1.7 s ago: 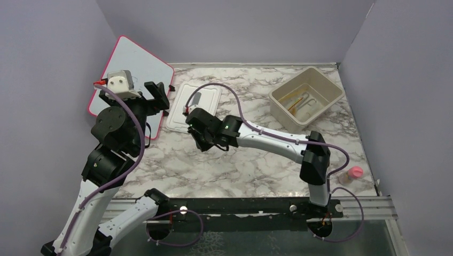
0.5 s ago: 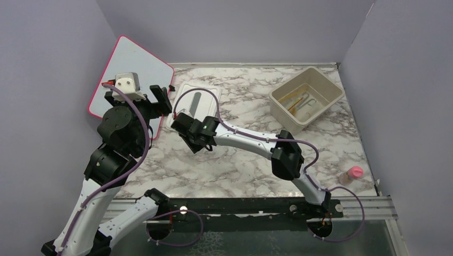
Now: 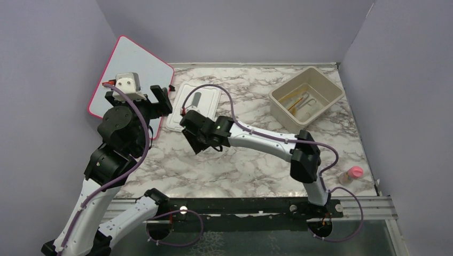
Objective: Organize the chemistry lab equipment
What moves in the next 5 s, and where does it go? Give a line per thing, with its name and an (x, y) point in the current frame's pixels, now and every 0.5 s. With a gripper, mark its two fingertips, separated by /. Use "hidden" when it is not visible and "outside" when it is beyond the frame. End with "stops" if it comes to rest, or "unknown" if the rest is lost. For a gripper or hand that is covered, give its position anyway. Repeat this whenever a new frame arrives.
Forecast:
white lid with grey handle: (193, 108) (193, 109) (194, 110) (196, 110) (206, 111) (215, 111) (223, 110) (228, 108) (226, 105) (225, 98) (224, 90)
robot's left gripper: (138, 91)/(165, 88) (156, 95)/(181, 94) (162, 102)/(186, 101) (164, 104)/(188, 102) (168, 107)/(191, 106) (174, 113)/(196, 112) (187, 115)/(207, 114) (194, 110)/(211, 106) (205, 115)/(215, 110) (213, 97)/(215, 96) (210, 92)/(212, 92)
robot's right gripper: (195, 148)/(204, 142) (211, 115)/(223, 114) (206, 107)/(217, 105) (210, 112)/(221, 109) (230, 113)/(236, 113) (241, 114)/(243, 115) (245, 110)/(247, 111) (247, 110)/(249, 110) (244, 107)/(246, 108) (246, 94)/(248, 94) (269, 77)/(282, 80)

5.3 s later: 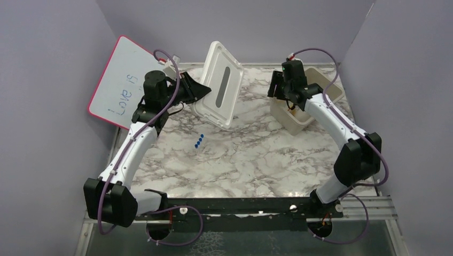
white lid with grey handle: (220, 86) (216, 82) (216, 81) (238, 82) (265, 89) (287, 96) (290, 100) (287, 101) (283, 103) stops
beige plastic bin: (306, 99) (306, 99) (290, 107) (285, 109) stops
robot's left gripper: (208, 88)/(210, 88) (205, 86)/(207, 85) (205, 84)/(208, 84) (210, 82)/(211, 81) (252, 90)/(254, 89) (274, 93)/(275, 91) (275, 95)/(277, 93) (267, 95)/(272, 92) (248, 92)/(260, 89) (248, 98)/(258, 97) (249, 99)/(255, 99)
robot's right gripper: (270, 92)/(284, 94) (261, 99)/(271, 97) (251, 113)/(257, 110) (260, 106)/(268, 106) (297, 79)/(309, 86) (318, 95)/(328, 102) (312, 106)/(320, 111) (308, 108)/(315, 112) (306, 107)/(312, 111) (305, 104)/(310, 107) (305, 102)/(311, 106)

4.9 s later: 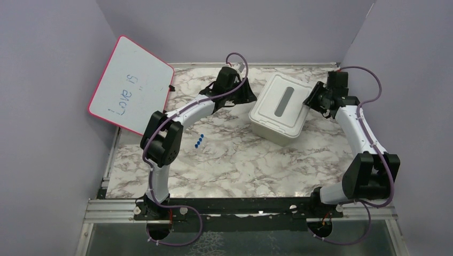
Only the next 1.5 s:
robot's left gripper: (249, 99)/(255, 99) (238, 91)/(249, 91) (172, 85)/(197, 86) (118, 121)/(147, 116)
robot's right gripper: (305, 103)/(311, 106) (312, 94)/(322, 99) (324, 103)/(345, 114) (334, 116)/(356, 127)

